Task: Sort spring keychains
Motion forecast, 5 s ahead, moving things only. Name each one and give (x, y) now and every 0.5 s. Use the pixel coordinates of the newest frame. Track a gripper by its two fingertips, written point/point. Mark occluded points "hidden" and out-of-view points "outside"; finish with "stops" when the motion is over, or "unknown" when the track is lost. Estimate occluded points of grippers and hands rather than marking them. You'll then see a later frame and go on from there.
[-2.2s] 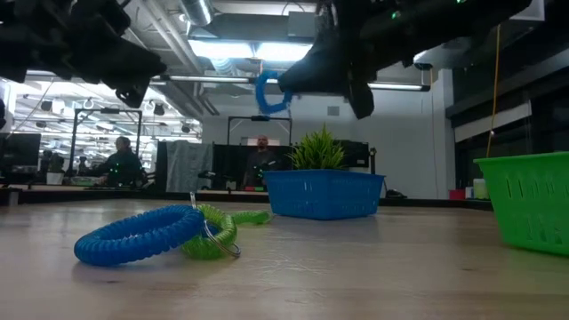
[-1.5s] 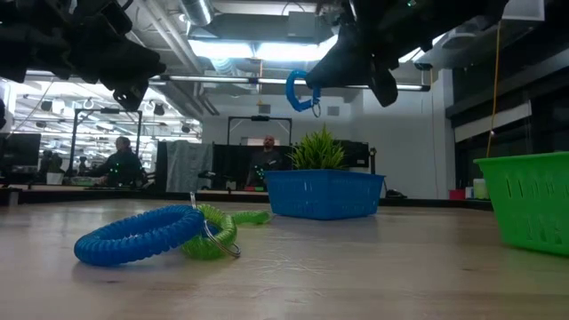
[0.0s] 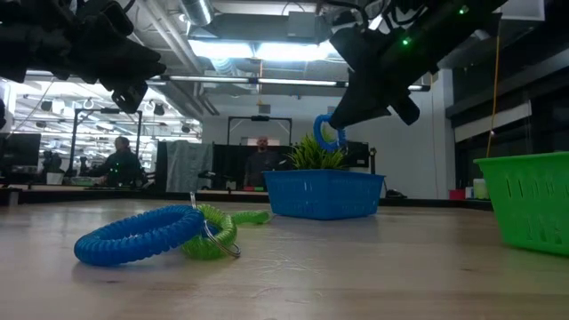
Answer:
green spring keychain: (250, 218) (250, 218) (250, 218) (250, 218) (250, 218) (250, 218) (250, 218) (250, 218) (252, 217) (260, 205) (262, 162)
robot's left gripper: (165, 67)/(160, 59) (166, 68)/(162, 60) (170, 71)/(167, 64) (169, 59)/(165, 52) (167, 59)/(162, 50) (197, 71)/(191, 64) (223, 140)/(216, 138) (242, 191)/(237, 193) (238, 203)/(233, 205) (253, 224)/(249, 227) (248, 217)/(248, 218)
robot's right gripper: (331, 125)/(332, 126) (332, 126)/(337, 128) (325, 123)/(342, 133) (309, 93)/(324, 111) (311, 87)/(325, 106) stops

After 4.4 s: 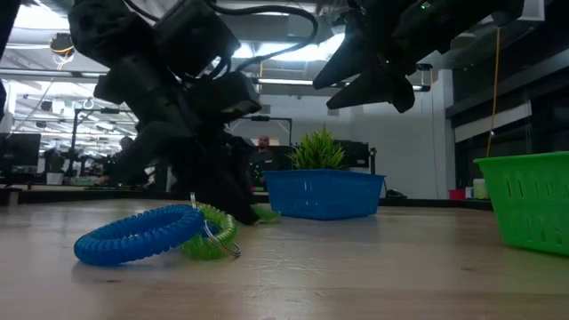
green spring keychain: (260, 214) (261, 171) (263, 127) (270, 64) (277, 34) (279, 34) (279, 38) (288, 9) (371, 22) (472, 47) (555, 80)
robot's left gripper: (253, 224)/(248, 227) (251, 222)/(250, 223) (264, 139)/(263, 138) (277, 47)/(277, 45) (279, 16)/(278, 13) (279, 21)/(278, 17) (283, 33)/(280, 16) (245, 15)/outside (209, 40)/(201, 20) (210, 43)/(204, 24) (211, 44)/(206, 26)
robot's right gripper: (314, 87)/(327, 106) (314, 87)/(327, 106) (312, 81)/(325, 101) (303, 33)/(302, 58) (285, 47)/(290, 67) (283, 39)/(285, 51) (284, 37)/(284, 39) (294, 5)/(294, 8) outside outside outside

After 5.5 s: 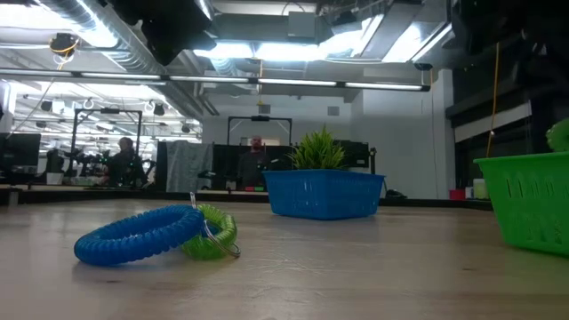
robot's left gripper: (213, 46)/(208, 29) (214, 48)/(210, 31) (215, 49)/(212, 33) (215, 49)/(211, 32) (211, 44)/(205, 25) (203, 36)/(193, 15) (173, 15)/outside (170, 76)/(147, 58) (177, 162)/(157, 158) (196, 207)/(181, 206) (197, 211)/(180, 211)
robot's right gripper: outside outside outside outside (528, 75)/(509, 105) (395, 26)/(385, 54) (324, 39)/(325, 61) (308, 64)/(310, 84) (303, 64)/(307, 84) stops

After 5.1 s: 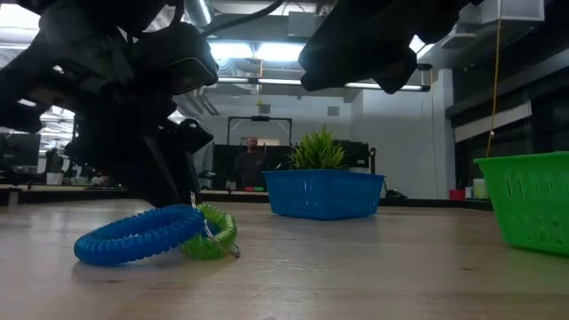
blue spring keychain: (183, 231) (183, 231) (182, 231) (183, 227) (195, 187) (212, 95) (226, 26) (225, 40) (226, 50) (238, 58) (263, 53)
blue spring keychain: (140, 236) (140, 236) (141, 235) (155, 231) (175, 227) (177, 226) stops
green spring keychain: (208, 233) (207, 232) (207, 232) (213, 230) (222, 228) (225, 229) stops
robot's left gripper: (200, 210)/(183, 211) (195, 216)/(176, 218) (189, 249)/(169, 256) (185, 242)/(180, 244) (194, 168)/(193, 168) (216, 53)/(216, 53) (221, 21)/(221, 20) (223, 35)/(224, 35) (225, 34)/(225, 33) (228, 62)/(226, 52) (221, 81)/(219, 54)
robot's right gripper: (301, 67)/(303, 85) (290, 74)/(294, 90) (283, 63)/(288, 81) (283, 63)/(288, 81) (283, 67)/(288, 84) (255, 47)/(267, 63) (236, 38)/(248, 55) (222, 31)/(233, 49) (228, 48)/(230, 51) (240, 71)/(241, 73) (272, 104)/(273, 105)

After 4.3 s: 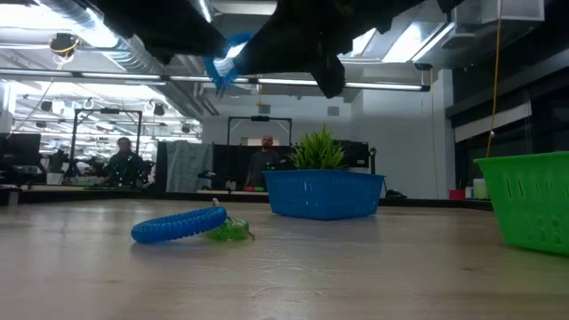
blue spring keychain: (229, 60) (253, 55) (278, 50) (302, 44) (316, 68) (330, 92) (338, 107) hidden hidden hidden hidden
robot's left gripper: (227, 52)/(226, 48) (226, 81)/(226, 62) (210, 78)/(202, 44) (210, 78)/(200, 45) (212, 79)/(203, 48) (218, 85)/(212, 56) (220, 85)/(215, 58) (217, 89)/(212, 63) (217, 91)/(213, 65) (217, 91)/(213, 65) (201, 96)/(188, 68)
robot's right gripper: (236, 65)/(238, 67) (259, 91)/(260, 93) (274, 104)/(275, 105) (299, 54)/(300, 55) (331, 69)/(332, 70) (339, 101)/(340, 102) (338, 118)/(339, 118) (338, 130)/(339, 131) (335, 148)/(339, 148) (331, 149)/(335, 150) (288, 88)/(291, 94)

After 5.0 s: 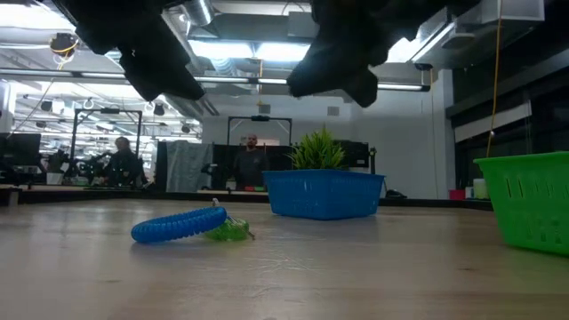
blue spring keychain: (180, 225) (177, 225) (174, 226) (182, 206) (201, 159) (237, 77) (250, 67) (267, 56) (268, 62) (275, 76) (291, 97)
robot's left gripper: (201, 96)/(188, 68) (183, 184)/(167, 178) (194, 229)/(186, 234) (190, 227)/(190, 227) (210, 150)/(209, 150) (231, 75)/(232, 75) (245, 62)/(245, 62) (259, 54)/(259, 54) (259, 54)/(260, 53) (256, 57)/(262, 50) (249, 80)/(258, 68)
robot's right gripper: (288, 88)/(291, 94) (299, 60)/(301, 70) (301, 54)/(303, 64) (301, 54)/(303, 64) (301, 54)/(303, 64) (285, 38)/(289, 54) (270, 43)/(287, 74) (270, 42)/(281, 64) (280, 61)/(281, 63) (286, 71)/(287, 73) (294, 84)/(295, 85)

